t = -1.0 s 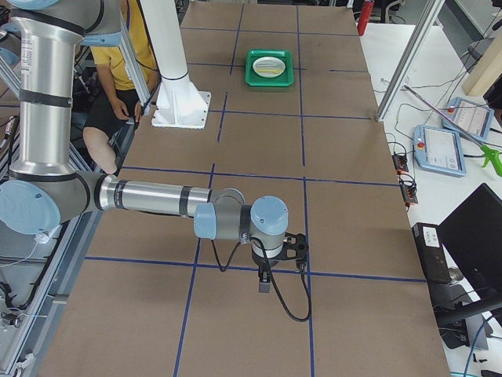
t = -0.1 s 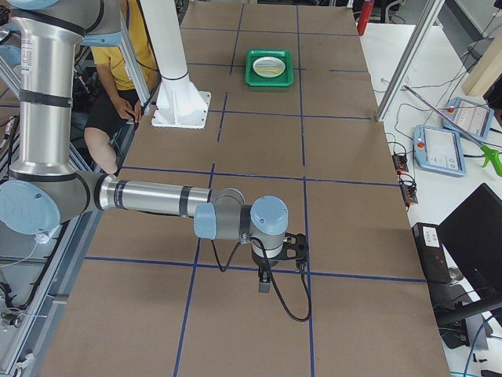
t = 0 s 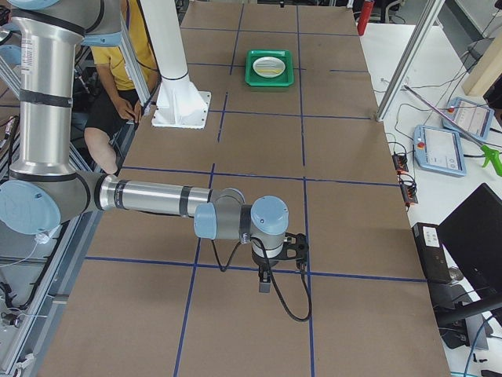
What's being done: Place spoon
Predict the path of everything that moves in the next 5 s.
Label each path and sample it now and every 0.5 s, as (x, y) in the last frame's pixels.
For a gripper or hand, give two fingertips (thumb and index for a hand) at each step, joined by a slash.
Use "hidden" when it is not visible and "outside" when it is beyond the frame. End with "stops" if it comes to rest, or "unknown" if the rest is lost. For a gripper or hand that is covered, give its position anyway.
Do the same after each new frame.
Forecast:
right gripper: (282, 8)/(282, 6) (284, 39)/(284, 37) (278, 58)/(278, 56) (273, 68)/(273, 65) (272, 69)/(272, 67) (271, 71)/(271, 69) (270, 72)/(270, 70) (271, 70)/(271, 69) (271, 69)/(271, 67) (273, 71)/(273, 69) (274, 74)/(274, 73)
hand on the left: (133, 114)/(132, 119) (134, 109)/(134, 116) (135, 106)/(134, 115) (135, 104)/(134, 114) (135, 103)/(135, 112) (134, 101)/(135, 110) (134, 102)/(135, 110) (134, 107)/(134, 114) (134, 111)/(133, 118) stops

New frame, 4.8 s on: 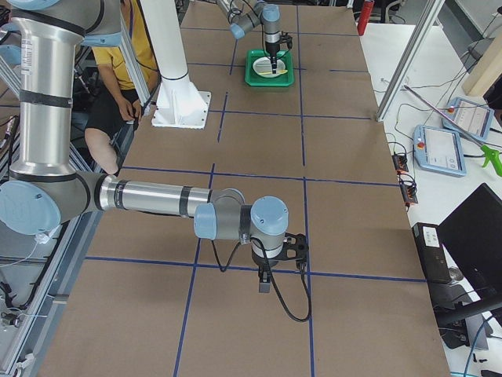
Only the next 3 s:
right gripper: (275, 73)/(275, 71) (273, 76)/(273, 74) (275, 69)/(275, 67) (281, 47)/(281, 45) outside outside outside

